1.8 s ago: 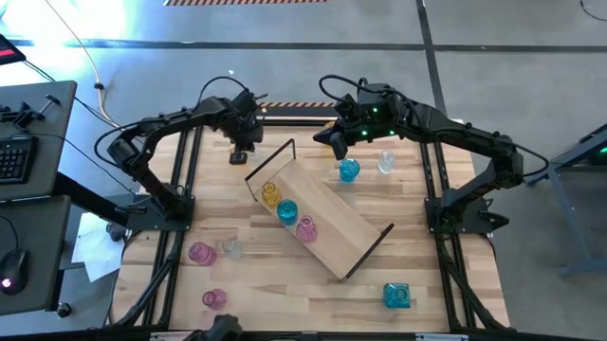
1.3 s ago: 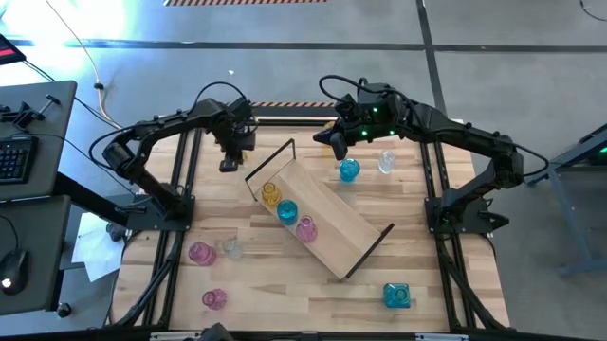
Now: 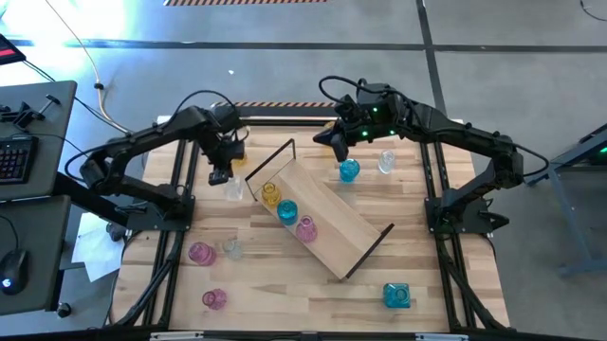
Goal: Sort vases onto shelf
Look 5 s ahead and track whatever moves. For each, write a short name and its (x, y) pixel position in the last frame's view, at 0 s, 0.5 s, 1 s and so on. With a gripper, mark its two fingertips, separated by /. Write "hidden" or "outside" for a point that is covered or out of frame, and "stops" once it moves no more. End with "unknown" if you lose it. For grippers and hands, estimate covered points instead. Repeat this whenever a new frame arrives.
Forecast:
robot's left gripper: (232, 177)/(232, 177) (232, 182)/(232, 182) (233, 181)/(233, 181) (236, 178)/(236, 178) (236, 185)/(236, 185) (234, 189)/(234, 189) (233, 184)/(233, 189) (237, 179)/(237, 188) (237, 181)/(237, 189) (236, 187)/(237, 195) (237, 191)/(237, 192)

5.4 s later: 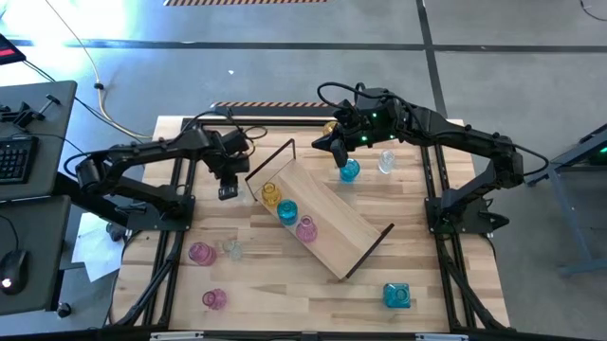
clear square glass vase: (239, 193) (234, 178) (231, 160) (242, 141) (276, 139) (315, 166) (326, 189) (320, 191) (321, 196) (324, 199) (323, 201)
robot's left gripper: (237, 185)/(237, 186) (229, 180)/(229, 180) (227, 157)/(227, 158) (234, 135)/(234, 136) (272, 132)/(272, 133) (316, 160)/(316, 161) (331, 183)/(330, 184) (318, 184)/(318, 185) (320, 191)/(320, 192) (324, 191)/(323, 192) (321, 195)/(321, 196)
robot's right gripper: (312, 146)/(312, 146) (312, 146)/(312, 146) (312, 146)/(312, 146) (316, 145)/(316, 145) (325, 127)/(325, 127) (347, 120)/(347, 120) (359, 134)/(359, 134) (359, 161)/(359, 161) (358, 172)/(358, 172) (362, 168)/(362, 168) (363, 166)/(363, 166)

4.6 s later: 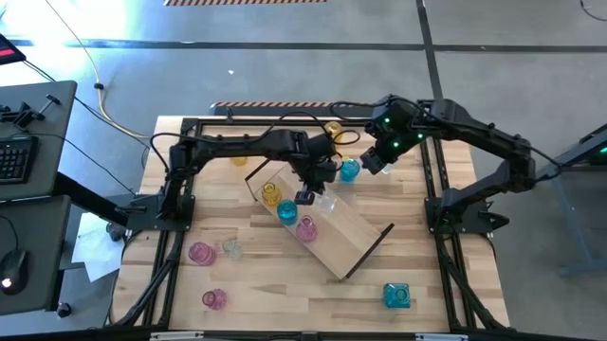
clear square glass vase: (324, 200) (323, 202) (321, 204) (320, 205) (320, 205) (320, 205) (320, 205) (320, 206) (326, 216) (330, 222) (334, 225)
robot's left gripper: (323, 192)/(323, 193) (320, 196)/(320, 197) (321, 195)/(320, 199) (331, 170)/(331, 173) (281, 101)/(281, 104) (214, 88)/(215, 91) (198, 90)/(199, 93) (199, 94)/(200, 96) (197, 94)/(199, 97) (197, 94)/(199, 97) (193, 98)/(194, 101)
robot's right gripper: (363, 167)/(363, 167) (363, 166)/(363, 166) (363, 166)/(363, 166) (358, 164)/(358, 164) (328, 167)/(328, 167) (306, 184)/(306, 184) (306, 191)/(306, 191) (307, 194)/(307, 194) (318, 207)/(318, 207) (320, 211)/(320, 211) (331, 212)/(331, 212)

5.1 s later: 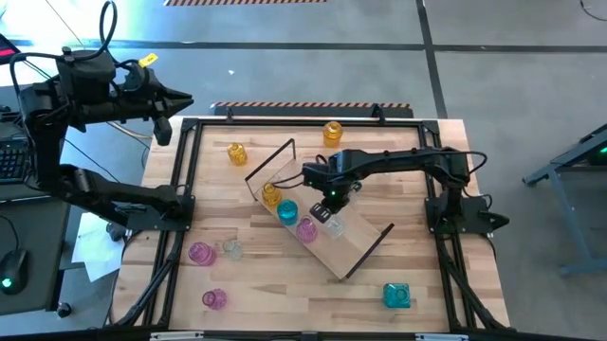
robot's left gripper: (192, 98)/(193, 101) (191, 98)/(192, 101) (186, 99)/(187, 102) (178, 102)/(180, 105) stops
robot's right gripper: (332, 213)/(332, 213) (347, 201)/(347, 201) (346, 209)/(346, 209) (378, 177)/(378, 177) (377, 188)/(377, 188) (349, 202)/(349, 202) (352, 208)/(352, 208) (345, 213)/(345, 213) (343, 221)/(343, 221) (342, 216)/(342, 216) (334, 221)/(334, 221)

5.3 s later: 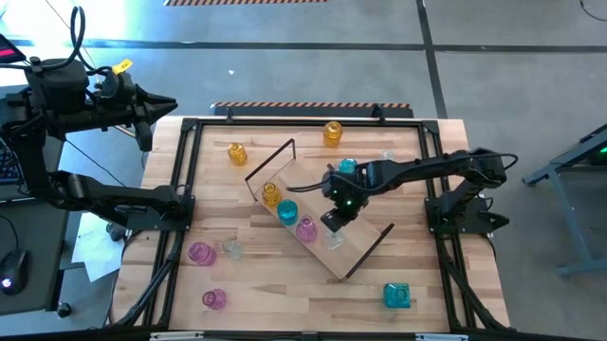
robot's left gripper: (178, 102)/(179, 104) (178, 102)/(179, 104) (178, 102)/(179, 104) (178, 102)/(179, 104) (178, 102)/(179, 104) (178, 102)/(179, 104) (178, 102)/(179, 104) (185, 122)/(186, 124) (210, 158)/(210, 160) (249, 188)/(249, 188) (241, 230)/(241, 230)
robot's right gripper: (333, 228)/(333, 228) (327, 232)/(327, 232) (336, 223)/(336, 223) (337, 231)/(337, 231) (332, 235)/(332, 235) (330, 237)/(330, 237) (327, 242)/(327, 242) (305, 210)/(305, 210) (327, 160)/(327, 160) (352, 151)/(352, 151) (357, 158)/(357, 158)

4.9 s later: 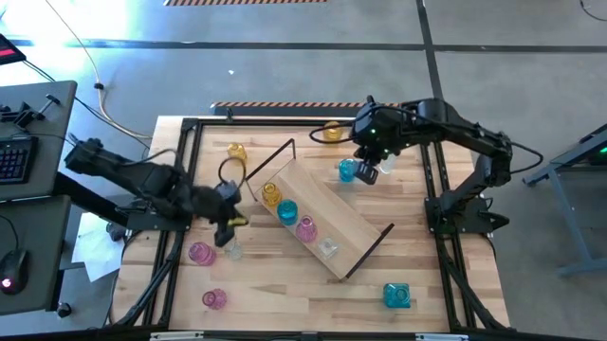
clear round glass vase: (232, 249) (232, 249) hidden hidden hidden hidden hidden hidden (238, 258) (264, 222) (281, 176)
robot's left gripper: (248, 224)/(248, 224) (227, 247)/(227, 247) (219, 255)/(219, 255) (231, 247)/(231, 248) (228, 233)/(230, 246) (226, 233)/(228, 245) (231, 245)/(232, 254) (228, 254)/(228, 256) (231, 255)/(231, 257) (251, 217)/(251, 219) (275, 170)/(275, 171)
robot's right gripper: (355, 157)/(355, 157) (356, 156)/(356, 156) (353, 158)/(353, 158) (354, 166)/(354, 166) (355, 173)/(355, 173) stops

